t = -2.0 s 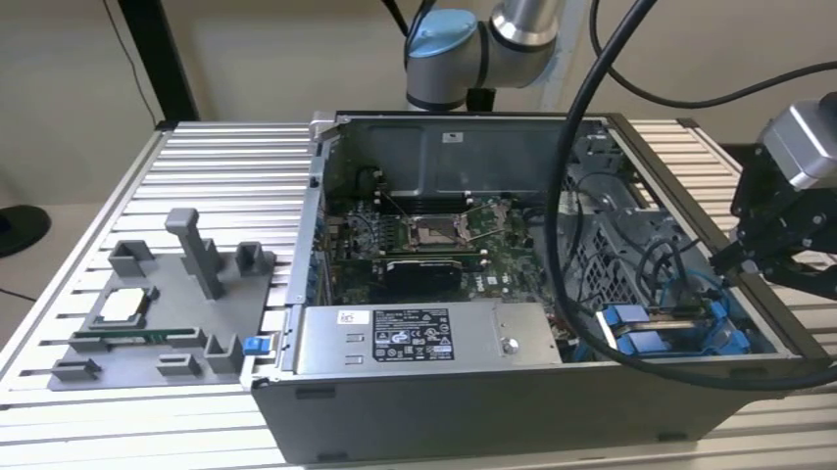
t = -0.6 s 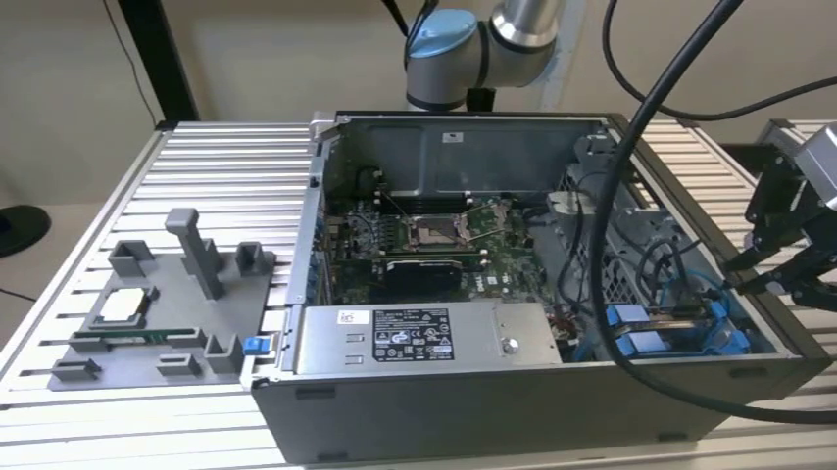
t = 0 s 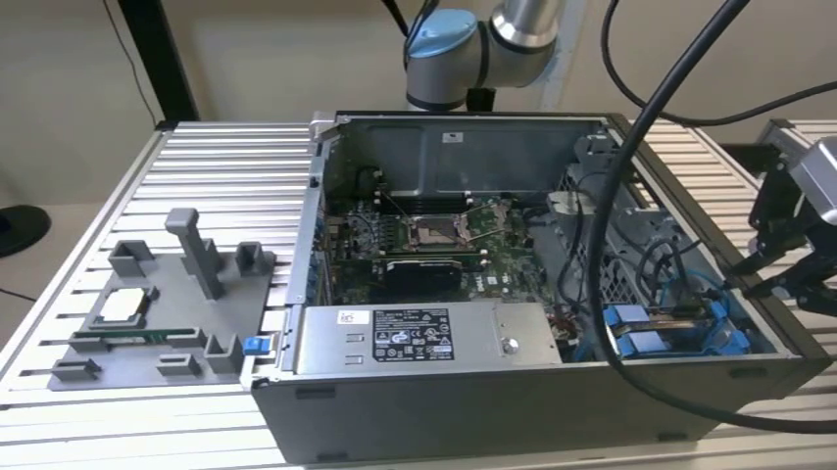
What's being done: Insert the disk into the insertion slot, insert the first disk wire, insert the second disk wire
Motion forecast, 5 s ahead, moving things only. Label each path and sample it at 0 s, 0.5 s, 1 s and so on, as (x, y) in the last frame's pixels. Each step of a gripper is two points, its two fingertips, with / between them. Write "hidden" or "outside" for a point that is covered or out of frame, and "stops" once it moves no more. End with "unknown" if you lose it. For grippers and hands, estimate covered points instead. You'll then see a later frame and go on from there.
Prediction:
gripper: (738, 230)/(794, 320) (734, 236)/(788, 326) (734, 236)/(787, 326) (734, 236)/(786, 325) (732, 235)/(784, 324) (731, 234)/(782, 323) (744, 281)/(744, 281) stops

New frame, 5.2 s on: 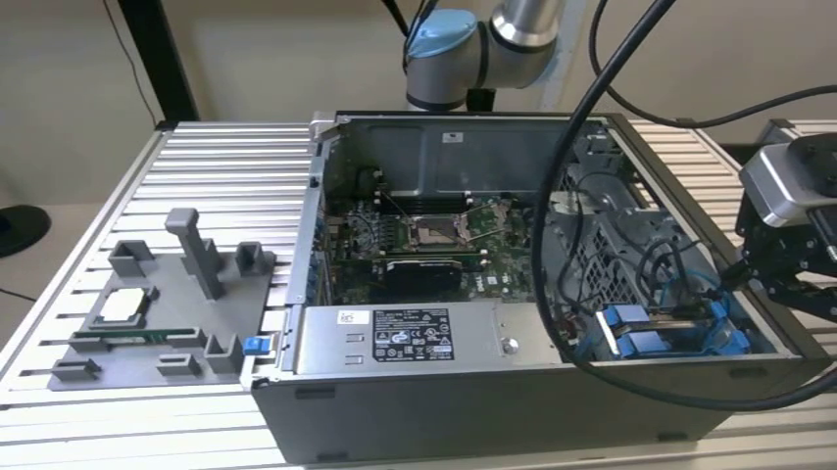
gripper: (739, 278)/(739, 278) (739, 278)/(739, 278) (742, 280)/(742, 280) (744, 283)/(744, 283) (741, 284)/(741, 284) (725, 236)/(777, 326) (724, 234)/(777, 324) (725, 235)/(779, 325) (727, 237)/(781, 327) (726, 231)/(776, 321) (725, 229)/(773, 318)

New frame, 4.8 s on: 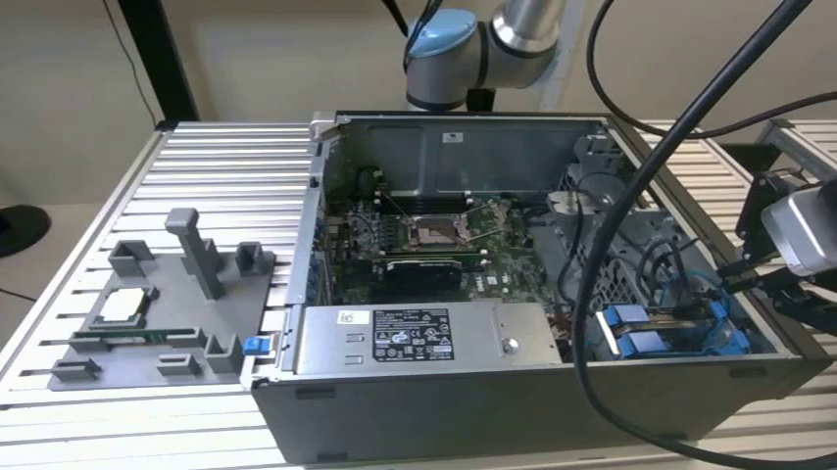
black disk cable: (677, 255) (677, 254) (677, 252) (677, 251) (677, 248) (676, 246) (673, 243) (670, 242) (665, 242) (661, 245) (657, 248)
gripper: (725, 229)/(774, 319) (725, 229)/(773, 318) (734, 265)/(744, 284) (737, 271)/(737, 271) (738, 265)/(738, 265) (731, 265)/(731, 265) (727, 263)/(727, 263) (721, 261)/(721, 261) (713, 264)/(713, 264) (705, 268)/(705, 268) (696, 270)/(696, 270)

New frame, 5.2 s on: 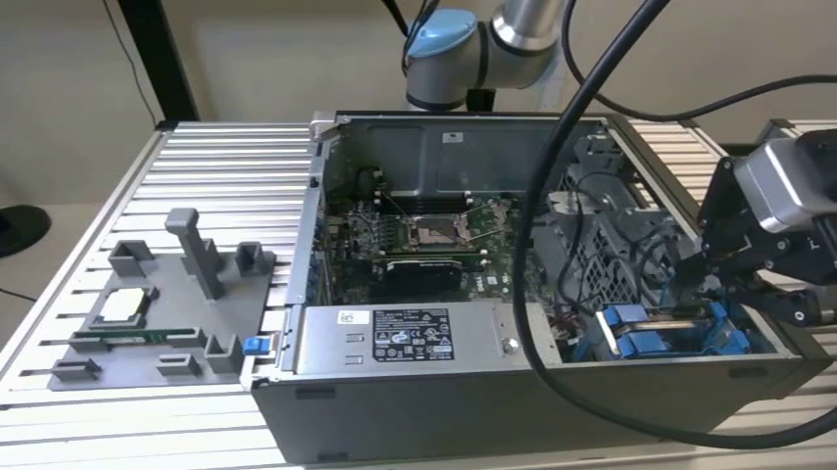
black disk cable: (655, 249) (652, 253) (649, 256) (649, 257) (649, 257) (650, 261) stops
gripper: (693, 272)/(693, 272) (686, 281)/(686, 281) (683, 291)/(683, 291) (683, 293)/(683, 293) (684, 293)/(684, 293) (687, 300)/(687, 300) stops

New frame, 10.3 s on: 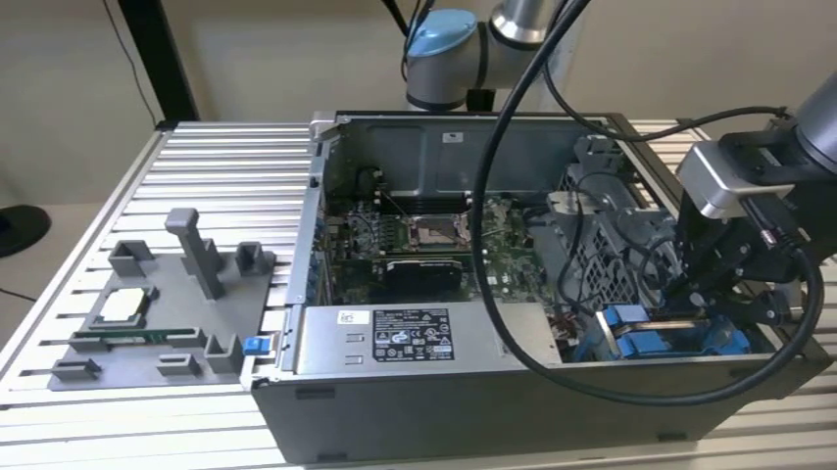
gripper: (683, 297)/(683, 297) (683, 299)/(683, 299) (682, 300)/(682, 300) (680, 302)/(680, 302) (678, 305)/(678, 305) (676, 308)/(676, 308) (665, 273)/(702, 338) (662, 264)/(708, 347) (664, 261)/(711, 344) (672, 248)/(722, 332) (682, 231)/(736, 316)

